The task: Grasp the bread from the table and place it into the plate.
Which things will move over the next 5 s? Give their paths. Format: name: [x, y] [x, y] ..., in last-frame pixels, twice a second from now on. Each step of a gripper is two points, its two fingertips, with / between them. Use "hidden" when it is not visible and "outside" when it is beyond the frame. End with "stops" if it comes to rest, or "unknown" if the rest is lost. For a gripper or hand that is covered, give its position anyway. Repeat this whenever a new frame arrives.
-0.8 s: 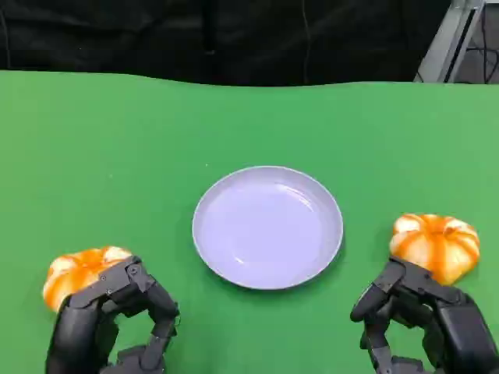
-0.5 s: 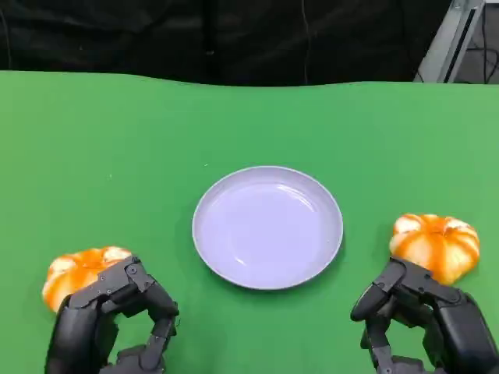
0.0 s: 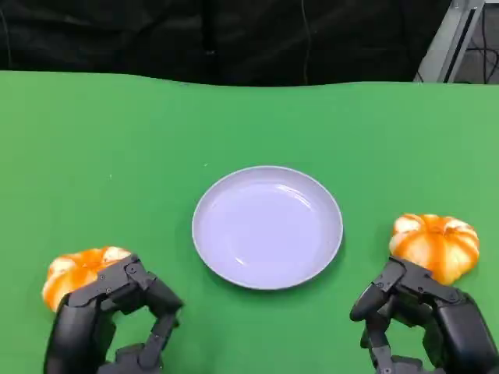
orange and white segmented bread: [89, 282] [89, 282] [89, 282] [89, 282] [100, 273] [127, 250] [154, 227] [184, 212] [220, 208] [256, 204] [264, 219]
left gripper: [171, 313]/[182, 305] [177, 318]/[174, 244] [154, 319]/[152, 242] [131, 319]/[130, 241] [127, 309]/[128, 236] [152, 282]/[157, 225] [177, 255]/[186, 215] [206, 238]/[217, 207] [241, 236]/[254, 204] [277, 234]/[290, 201] [281, 253]/[303, 205]
right gripper: [371, 318]/[352, 317] [370, 318]/[351, 317] [369, 320]/[349, 319] [367, 321]/[347, 321] [366, 322]/[346, 321] [366, 321]/[345, 320] [366, 320]/[345, 318] [365, 320]/[344, 318] [364, 321]/[343, 319] stops

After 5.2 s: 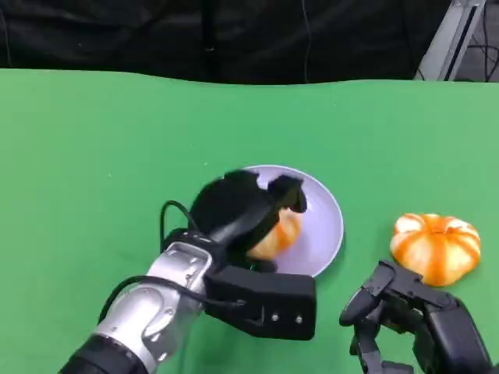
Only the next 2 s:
left gripper: [275, 266]/[302, 209] [269, 276]/[299, 194] [258, 273]/[267, 171] [197, 284]/[218, 240] [154, 299]/[182, 289]

